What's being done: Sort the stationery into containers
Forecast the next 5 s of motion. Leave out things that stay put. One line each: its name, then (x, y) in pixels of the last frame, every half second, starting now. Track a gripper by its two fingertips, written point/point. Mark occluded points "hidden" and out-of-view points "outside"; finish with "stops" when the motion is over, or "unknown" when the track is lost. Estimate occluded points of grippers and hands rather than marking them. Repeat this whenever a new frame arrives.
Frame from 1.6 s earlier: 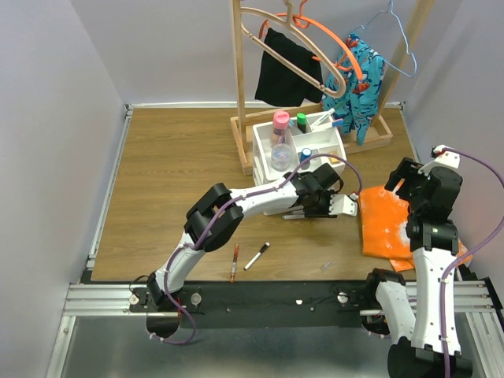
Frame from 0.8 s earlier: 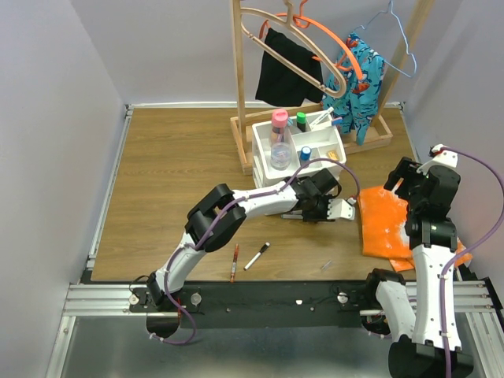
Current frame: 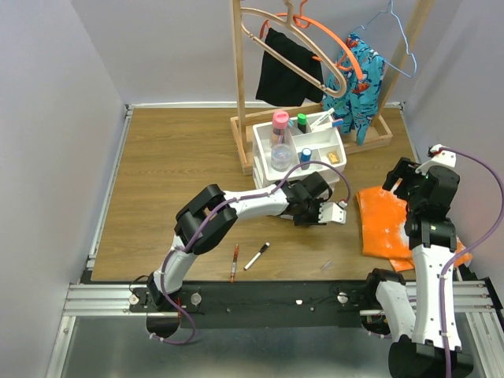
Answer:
white marker with teal cap: (300, 218) (308, 225) (350, 172) hidden hidden hidden (328, 120) hidden (329, 125) stops
robot's left gripper: (309, 221)/(309, 226) (321, 229)/(321, 229) (366, 175)/(366, 176) (351, 107)/(351, 107) (344, 104)/(344, 104) (338, 109)/(338, 109) (335, 114)/(336, 116) (334, 106)/(337, 112) (345, 197)/(344, 206) (321, 223)/(319, 232) (326, 211)/(325, 219)

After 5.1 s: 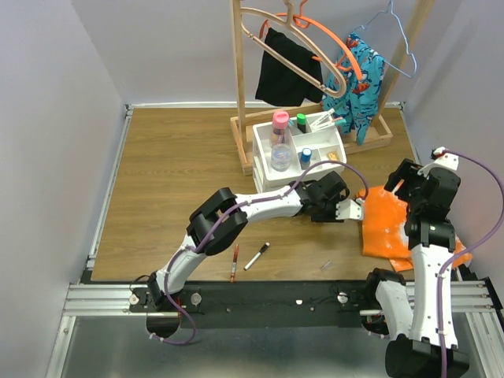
white marker with lavender cap: hidden (310, 211) (310, 213) (305, 215) (304, 216) (304, 216) (304, 218) (304, 221) (321, 201) (346, 140) (341, 113)
robot's left gripper: (325, 210)/(325, 219) (326, 210)/(326, 217) (325, 213)/(325, 217) (320, 215)/(320, 222) (319, 212)/(319, 220) (319, 211)/(318, 219) (319, 218)/(319, 225) (320, 224)/(319, 225) (347, 207)/(347, 208) (366, 125)/(366, 127) (357, 104)/(357, 105)

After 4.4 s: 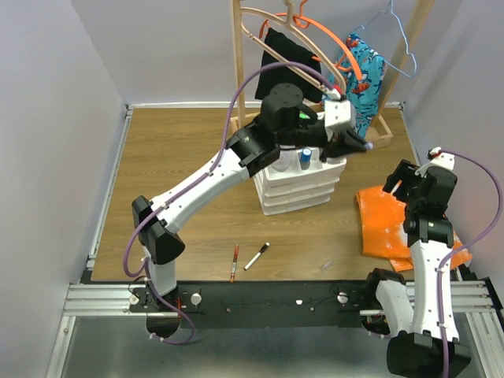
white marker with lavender cap: (347, 146) (342, 115) (336, 114) (330, 116) (330, 116) (329, 116) (329, 116) (329, 116) (329, 116) (332, 116) (334, 115)
robot's left gripper: (367, 144)/(367, 146) (360, 103)/(360, 105) (348, 102)/(348, 104) (340, 111)/(340, 112) (338, 111)/(339, 114) (349, 98)/(352, 107) (276, 164)/(281, 176) (244, 228)/(248, 234) (251, 241)/(256, 248) (253, 246)/(260, 252) (262, 246)/(269, 253)
robot's right gripper: (391, 176)/(414, 185) (393, 173)/(416, 181) (395, 174)/(418, 183) (396, 176)/(419, 184) (398, 176)/(421, 186) (397, 175)/(419, 184) (385, 178)/(408, 182) (376, 182)/(400, 176) (378, 176)/(403, 173) (384, 177)/(409, 177) (386, 179)/(413, 179)

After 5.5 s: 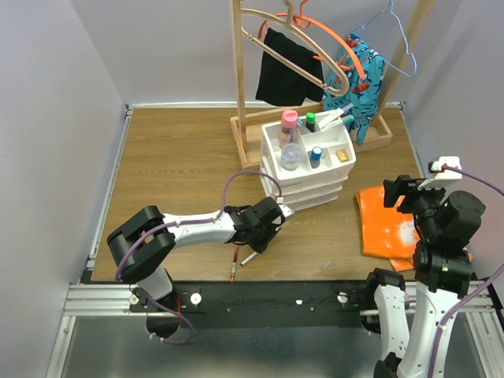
white marker with black cap: (254, 254) (294, 202) (333, 150) hidden hidden hidden hidden (332, 122) stops
robot's left gripper: (263, 247)/(265, 249) (280, 231)/(281, 232) (352, 142)/(353, 144) (349, 102)/(350, 104) (349, 109)/(350, 111) (342, 110)/(343, 112) (337, 108)/(340, 113) (314, 102)/(321, 112) (231, 223)/(238, 227) (224, 252)/(232, 253) (229, 261)/(238, 263)
robot's right gripper: (386, 179)/(413, 179) (384, 179)/(410, 179) (387, 174)/(412, 174) (390, 172)/(417, 174) (391, 175)/(417, 177) (389, 177)/(414, 179) (389, 177)/(414, 178) (390, 176)/(416, 178) (384, 180)/(410, 179) (382, 183)/(408, 178) (377, 182)/(402, 176)

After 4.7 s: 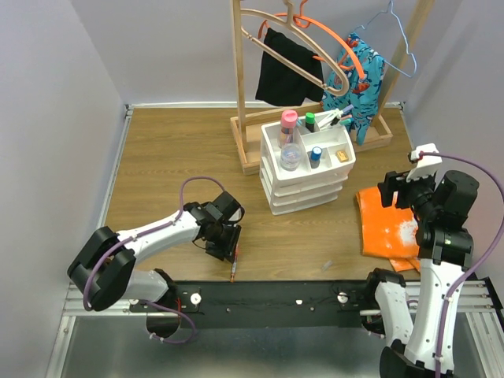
red pen: (235, 263) (235, 263) (235, 263) hidden (234, 264) (234, 264) (234, 262) (248, 235) (262, 197) (281, 162) (281, 147)
robot's left gripper: (225, 259)/(234, 261) (227, 266)/(237, 268) (230, 275)/(237, 276) (228, 285)/(232, 286) (228, 282)/(236, 283) (229, 267)/(236, 269) (232, 269)/(232, 269) (249, 240)/(249, 240) (267, 191)/(267, 191) (287, 170)/(287, 170) (282, 153)/(282, 153)
robot's right gripper: (379, 183)/(405, 177) (377, 182)/(402, 175) (378, 182)/(403, 174) (378, 179)/(403, 171) (378, 177)/(403, 170) (378, 177)/(403, 170) (379, 177)/(404, 170) (365, 173)/(387, 166) (354, 165)/(367, 157) (352, 120)/(368, 107) (306, 123)/(320, 102)

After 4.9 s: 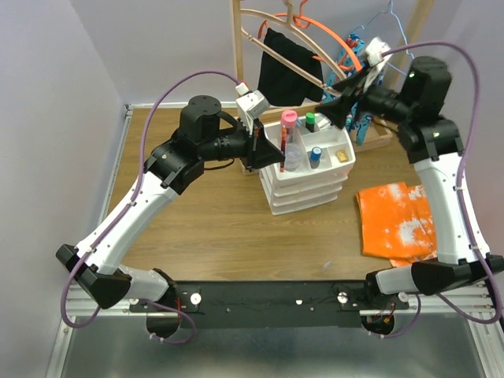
red pen: (283, 149) (276, 140) (282, 138) (283, 136) (284, 134) (283, 133) (282, 132) (281, 133) (281, 131) stops
robot's left gripper: (285, 156)/(285, 156) (280, 148)/(280, 148) (285, 146)/(285, 146) (287, 144)/(287, 144) (284, 142)/(289, 147) (285, 141)/(288, 148) (289, 139)/(292, 144) (290, 139)/(291, 142) stops
robot's right gripper: (316, 107)/(332, 87) (301, 130)/(312, 108) (289, 133)/(296, 111) (277, 133)/(280, 117) (275, 125)/(275, 125) (275, 121)/(275, 121) stops

